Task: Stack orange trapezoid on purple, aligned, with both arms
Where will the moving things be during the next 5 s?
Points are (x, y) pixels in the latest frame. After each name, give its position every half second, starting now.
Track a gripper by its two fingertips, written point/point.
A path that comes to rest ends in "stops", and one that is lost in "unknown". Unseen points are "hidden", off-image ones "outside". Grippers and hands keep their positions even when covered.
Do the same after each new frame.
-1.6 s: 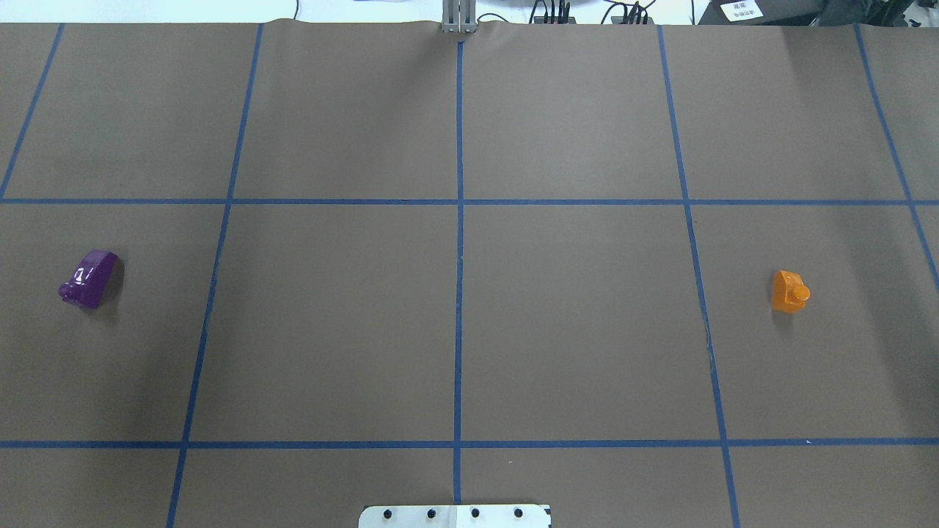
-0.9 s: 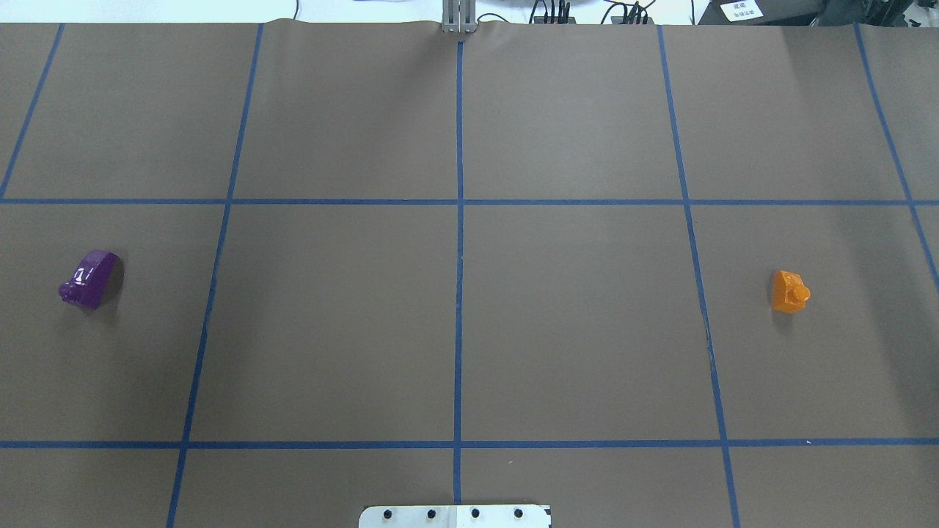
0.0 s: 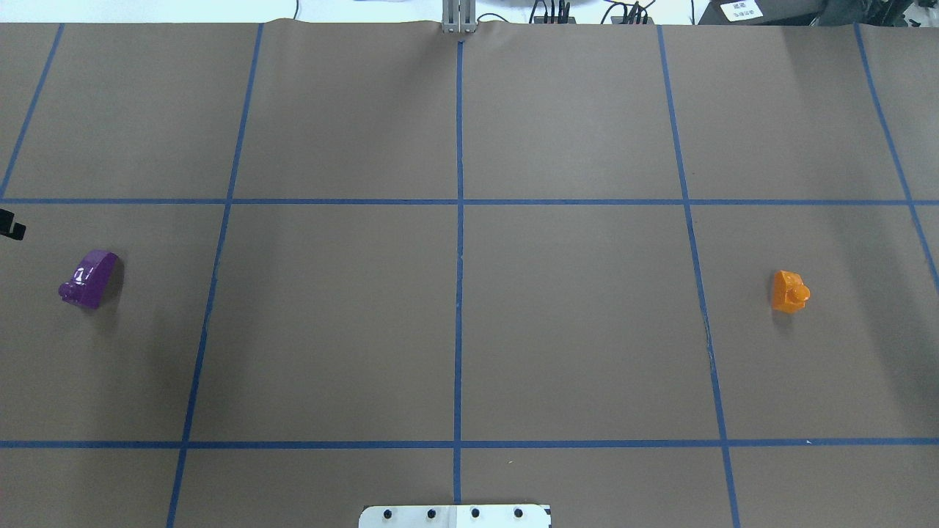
purple trapezoid block: (89, 279) (91, 279) (92, 279) (114, 271) (213, 226) (354, 208) (436, 223) (458, 238) (462, 245) stops
robot's left gripper: outside/(22, 238) (28, 274)/(82, 278) (61, 296)/(109, 301) (95, 296)/(114, 298) (191, 243)/(209, 246) (345, 228)/(365, 232) (436, 237)/(455, 241) (449, 256)/(468, 261) (443, 258)/(473, 266) (435, 226)/(488, 239) (420, 200)/(479, 212)
robot's right gripper: outside outside outside outside outside outside outside outside outside outside (874, 230)/(928, 234)

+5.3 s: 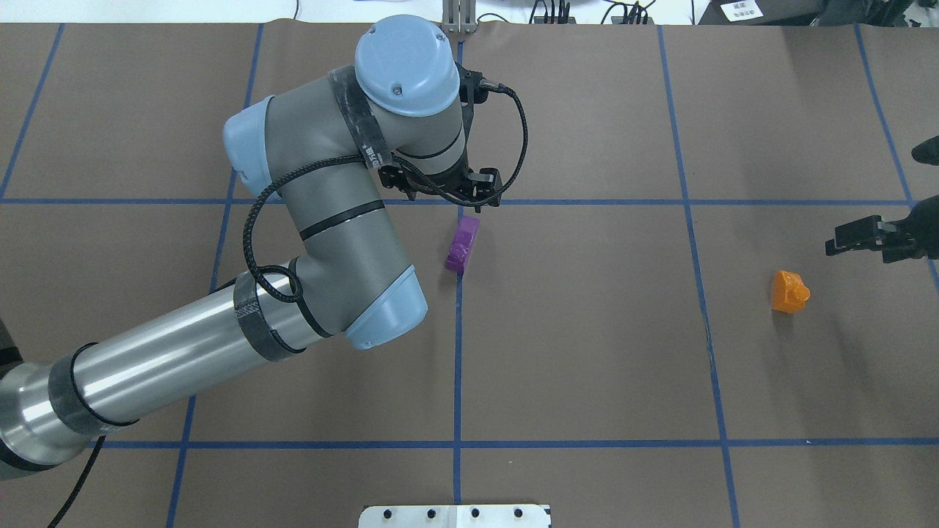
orange trapezoid block: (789, 292) (789, 292) (789, 292) (783, 288) (742, 259) (660, 224) (531, 202) (483, 222) (465, 239) (455, 237) (456, 238)
robot's left gripper: (416, 196)/(476, 207) (414, 193)/(474, 204) (411, 193)/(471, 204) (411, 193)/(472, 204) (373, 187)/(432, 200) (251, 167)/(308, 183) (167, 153)/(224, 171) (153, 156)/(210, 174) stops
robot's right gripper: (827, 250)/(881, 256) (784, 275)/(837, 282) (764, 288)/(815, 294) (774, 300)/(812, 305) (756, 286)/(776, 289) (646, 229)/(667, 232) (520, 210)/(542, 215) (470, 228)/(490, 234) (455, 244)/(474, 252) (445, 242)/(463, 251) (449, 243)/(467, 251)

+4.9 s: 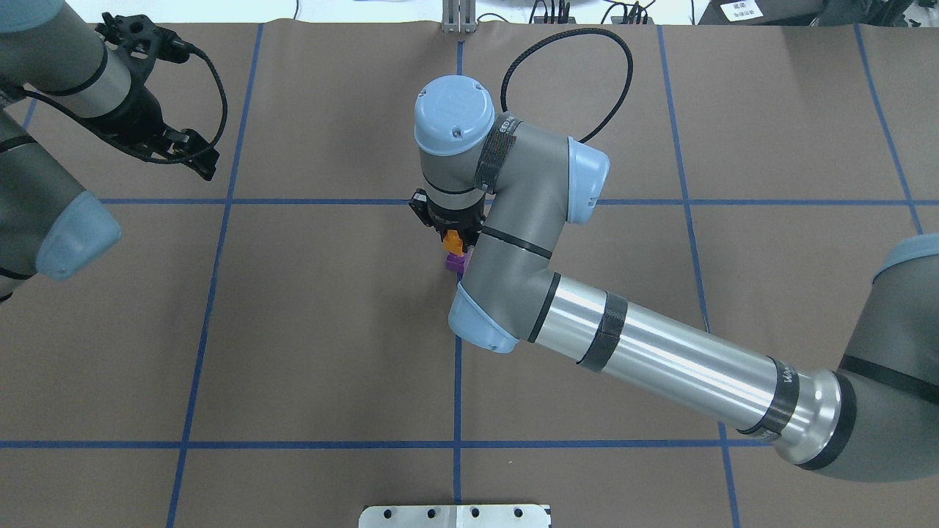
robot's left gripper: (153, 159)/(210, 177) (153, 160)/(210, 178) (153, 160)/(210, 178) (153, 160)/(209, 178) (152, 161)/(209, 178) (152, 160)/(209, 178) (117, 163)/(173, 184) outside/(20, 181) outside outside outside
robot's right gripper: (447, 241)/(465, 250) (452, 246)/(470, 254) (452, 247)/(470, 254) (448, 246)/(467, 253) (449, 245)/(468, 252) (433, 232)/(476, 247) (455, 183)/(508, 203) (615, 152)/(671, 165) (841, 154)/(898, 155) outside outside

